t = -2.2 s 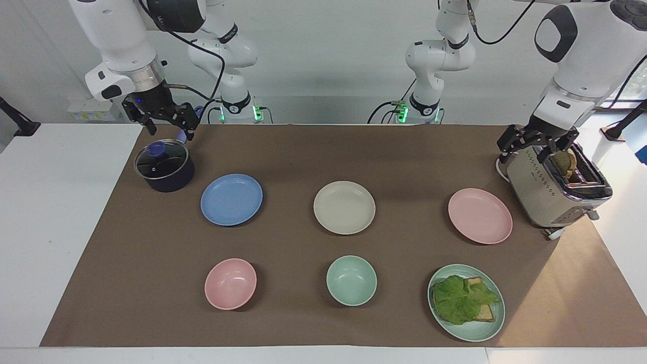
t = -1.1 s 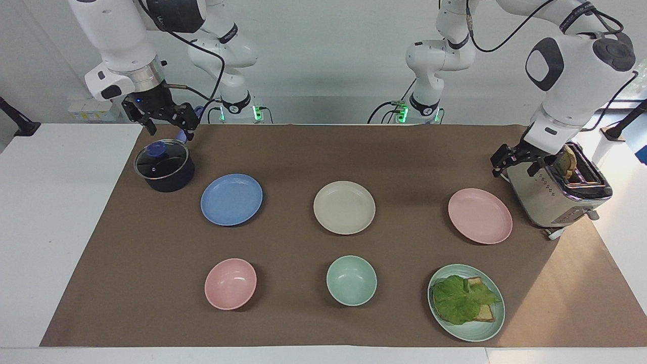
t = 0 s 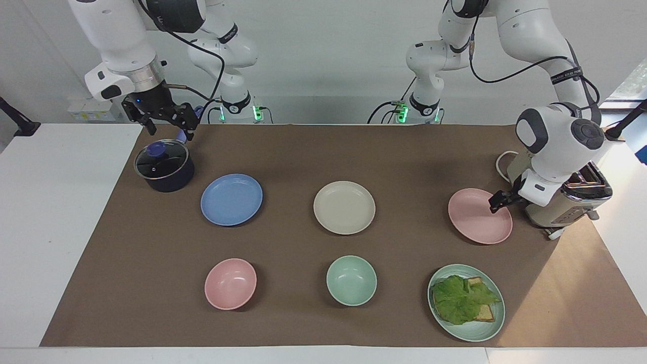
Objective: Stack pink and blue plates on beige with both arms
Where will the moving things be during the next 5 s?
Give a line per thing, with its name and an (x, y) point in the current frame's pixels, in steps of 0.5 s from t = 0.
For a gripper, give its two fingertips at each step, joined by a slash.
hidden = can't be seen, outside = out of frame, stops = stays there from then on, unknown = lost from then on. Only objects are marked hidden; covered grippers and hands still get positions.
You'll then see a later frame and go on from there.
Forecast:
pink plate: (480, 215) (480, 215) (478, 216) (473, 214) (461, 207) (426, 200) (374, 198) (352, 204) (345, 206) stops
robot's left gripper: (495, 209)/(522, 205) (493, 210)/(517, 205) (490, 209)/(507, 205) (497, 207)/(499, 206) (496, 197)/(497, 197) (462, 187)/(463, 187) (398, 184)/(399, 184) (378, 193)/(379, 193) (377, 199)/(394, 193) (436, 209)/(462, 202) (480, 194)/(513, 193)

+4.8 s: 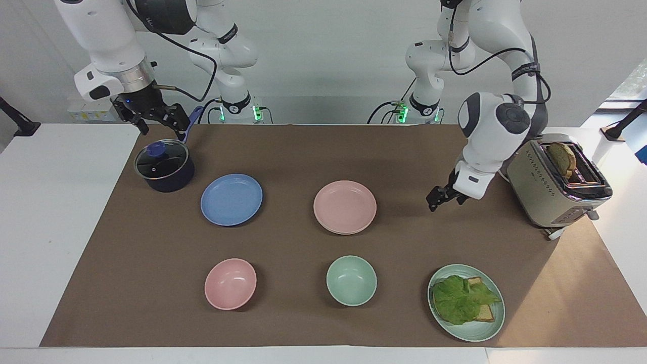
blue plate: (231, 199) (231, 199) (231, 199) (231, 199) (231, 199) (231, 199) (231, 199) (231, 199) (231, 199) (232, 198) (246, 194)
robot's left gripper: (467, 203)/(497, 201) (486, 183)/(521, 182) (492, 161)/(529, 161) (503, 159)/(540, 157) (508, 159)/(544, 156) (508, 159)/(545, 156) (513, 159)/(549, 156) stops
robot's right gripper: (147, 132)/(181, 137) (147, 132)/(181, 137) (151, 132)/(186, 137) (145, 134)/(180, 140) (148, 151)/(181, 155) (169, 168)/(198, 169) (178, 182)/(204, 182) (191, 194)/(211, 195) (195, 197)/(212, 198) (204, 198)/(205, 198) (210, 189)/(211, 189)

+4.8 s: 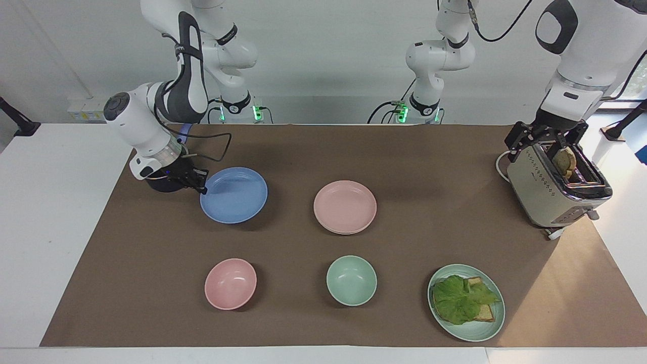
blue plate: (234, 195) (275, 192) (317, 196) (334, 204) (344, 204) stops
robot's right gripper: (203, 192)/(204, 192) (245, 190)/(246, 190) (287, 195)/(289, 195) (305, 203)/(306, 203) (316, 200)/(317, 200) (312, 199)/(320, 199) (298, 193)/(323, 193) (232, 177)/(260, 180) (160, 152)/(192, 159) (153, 134)/(187, 142) (154, 135)/(190, 141)

